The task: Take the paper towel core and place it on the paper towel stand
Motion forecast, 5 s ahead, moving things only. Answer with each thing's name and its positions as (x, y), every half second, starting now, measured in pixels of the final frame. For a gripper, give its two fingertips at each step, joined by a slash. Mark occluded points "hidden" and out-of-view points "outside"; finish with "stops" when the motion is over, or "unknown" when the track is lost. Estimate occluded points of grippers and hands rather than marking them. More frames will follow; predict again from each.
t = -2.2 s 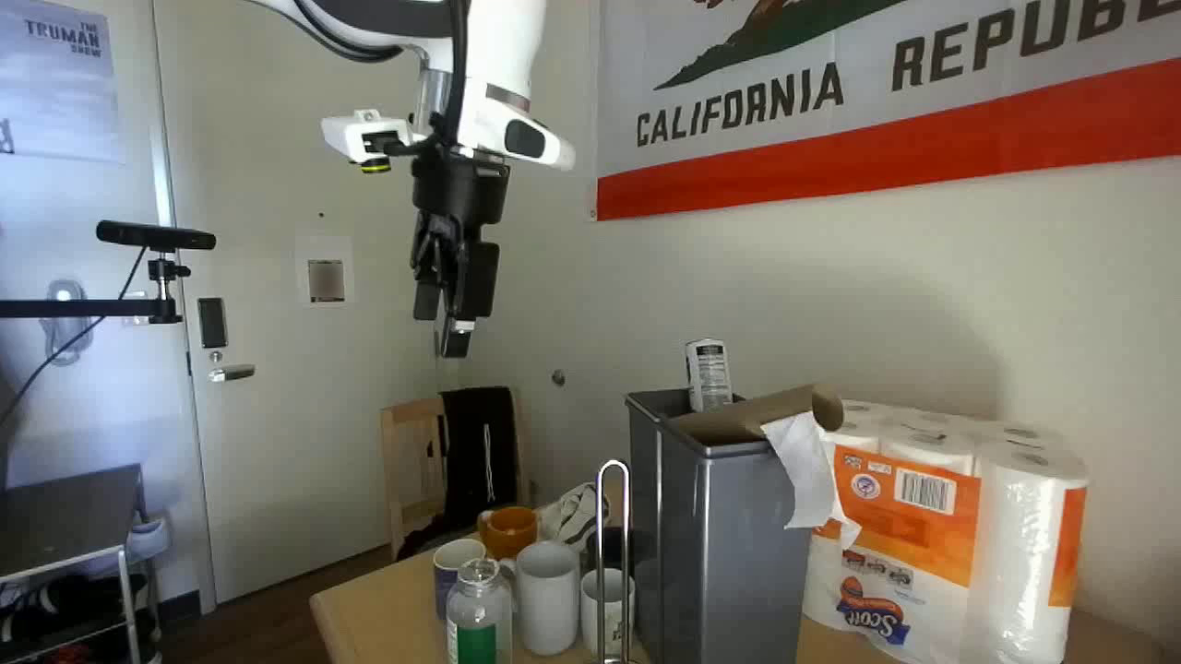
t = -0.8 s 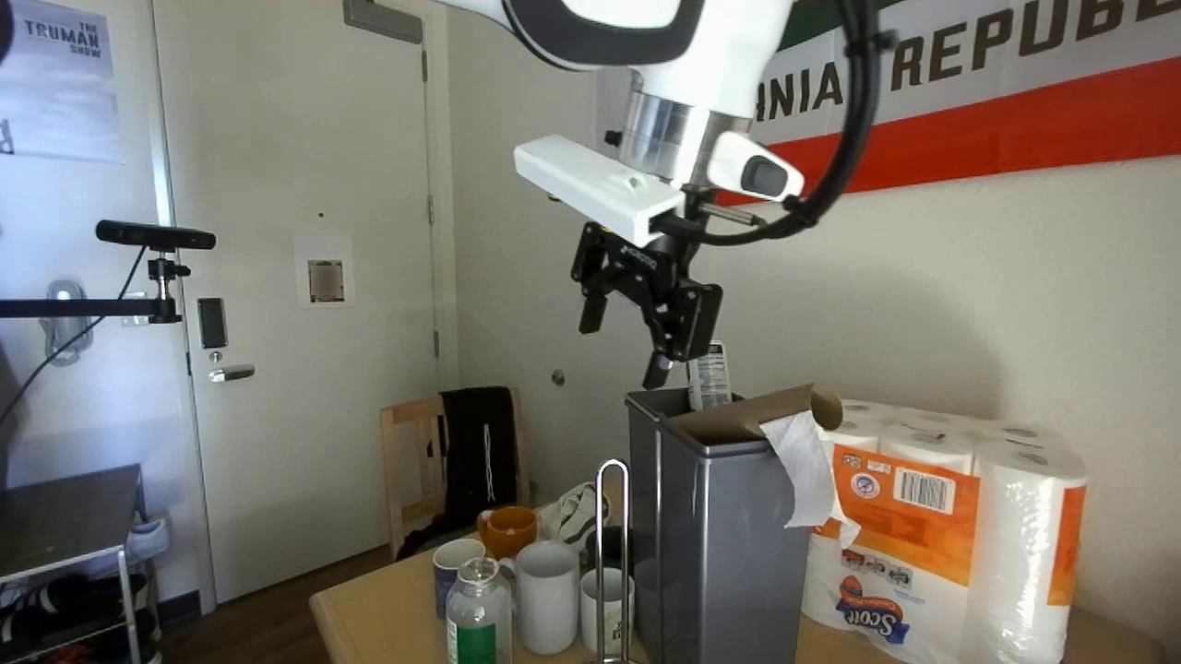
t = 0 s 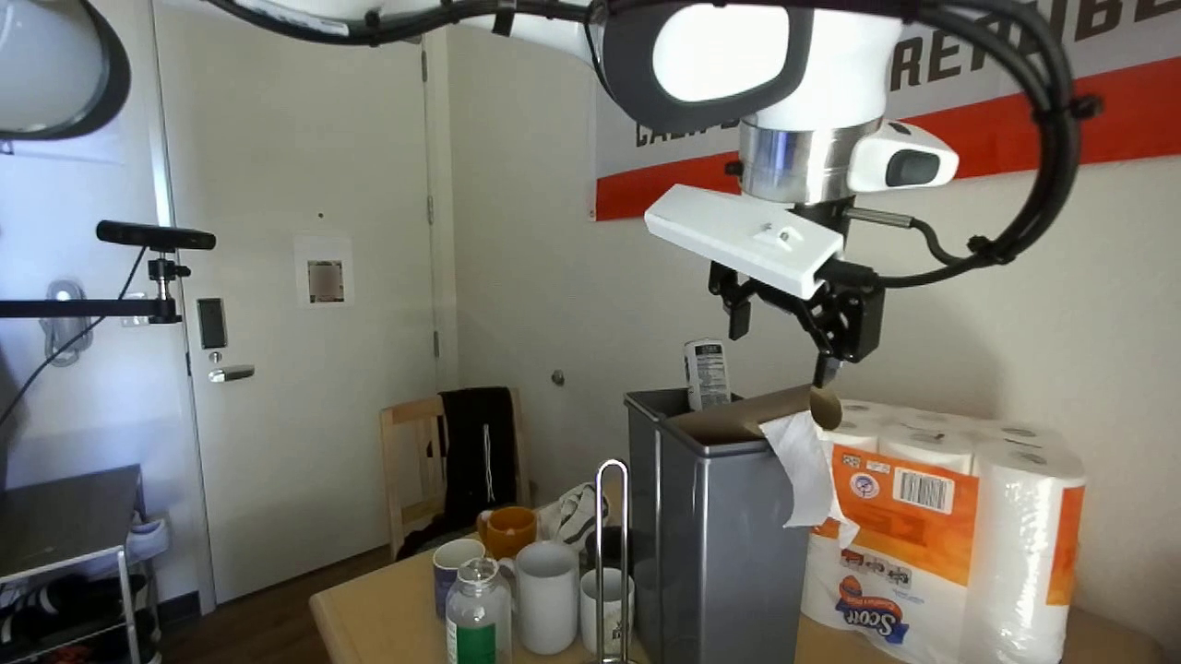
cardboard paper towel core: (753, 417) (753, 417) (746, 414) (724, 396) (707, 386) (693, 344) (651, 285) (603, 264) (611, 272) (630, 308) (626, 341)
gripper: (819, 381)/(740, 339) (857, 409)/(778, 361) (847, 434)/(779, 373) (777, 410)/(729, 351) (738, 397)/(716, 364) (718, 316)/(711, 306) (660, 211)/(657, 208) (595, 173)/(591, 172) (615, 202)/(612, 201) (644, 236)/(640, 235) (634, 277)/(631, 275)

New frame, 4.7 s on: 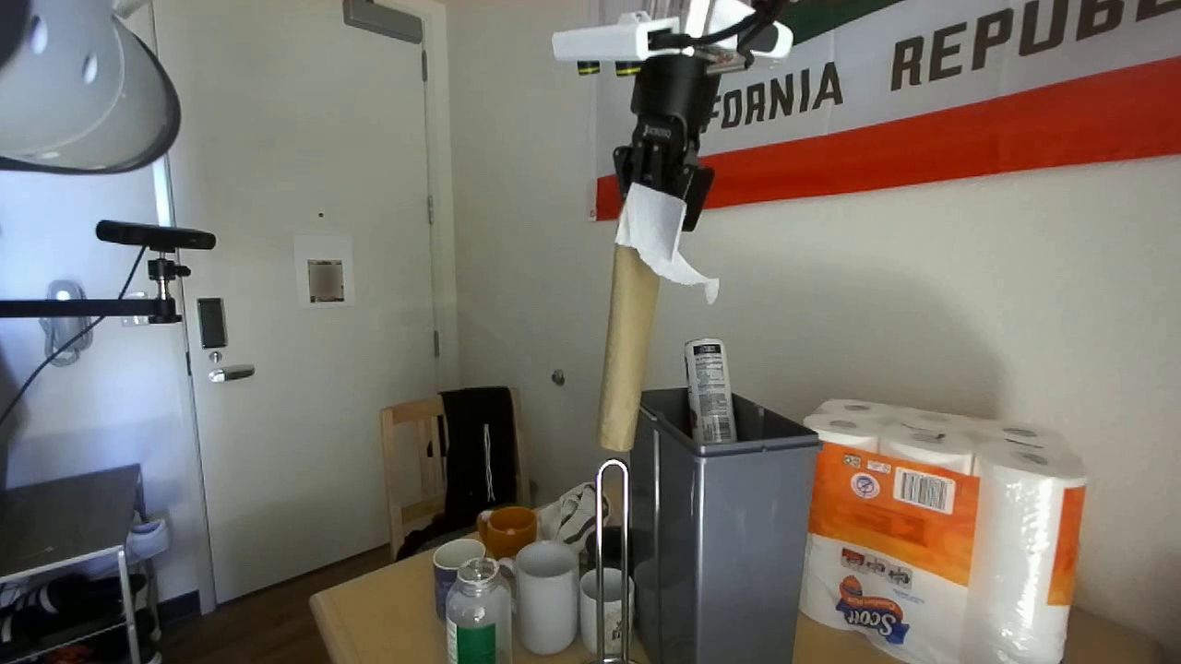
cardboard paper towel core: (635, 321) (622, 345) (616, 345) (609, 345) (605, 341) (600, 336) (597, 337) (595, 342) (593, 347) (596, 355) (599, 364)
gripper: (641, 254)/(638, 252) (632, 278)/(629, 276) (624, 277)/(620, 275) (614, 276)/(610, 275) (586, 283)/(582, 282) (586, 274)/(582, 274) (590, 265)/(586, 265) (588, 275)/(584, 275) (587, 277)/(583, 276) (591, 288)/(587, 287) (595, 294)/(592, 293)

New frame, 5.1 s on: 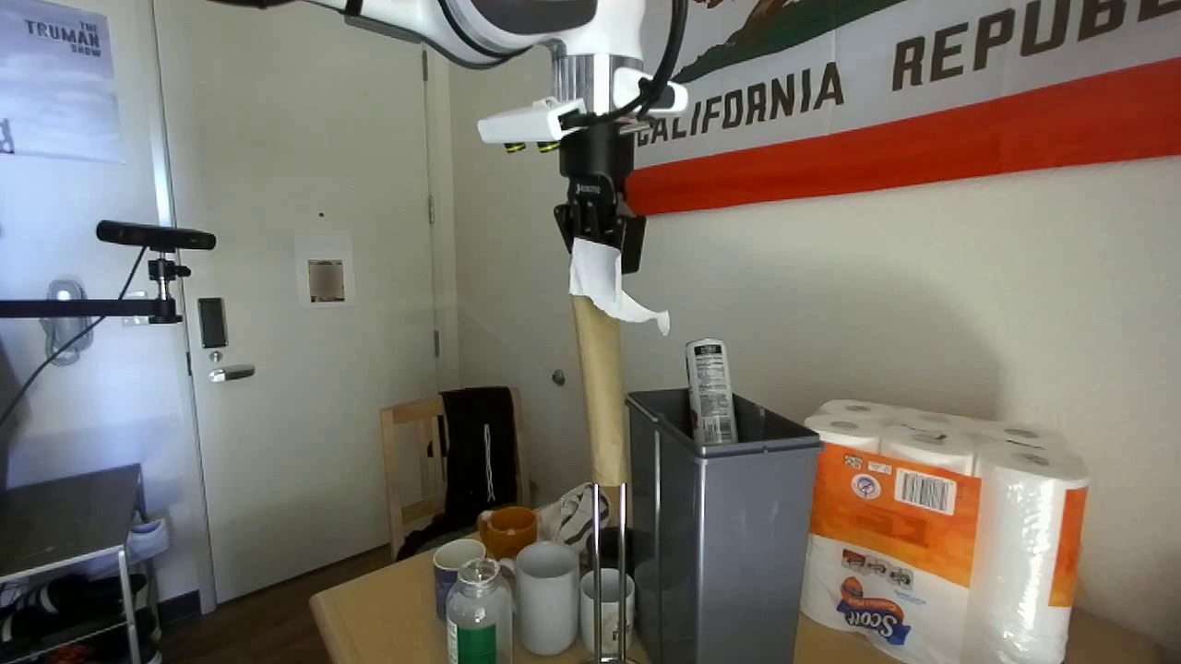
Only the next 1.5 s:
cardboard paper towel core: (600, 367) (601, 409) (605, 486) (608, 565)
gripper: (596, 297)/(593, 296) (605, 312)/(582, 303) (615, 309)/(570, 290) (615, 309)/(570, 290)

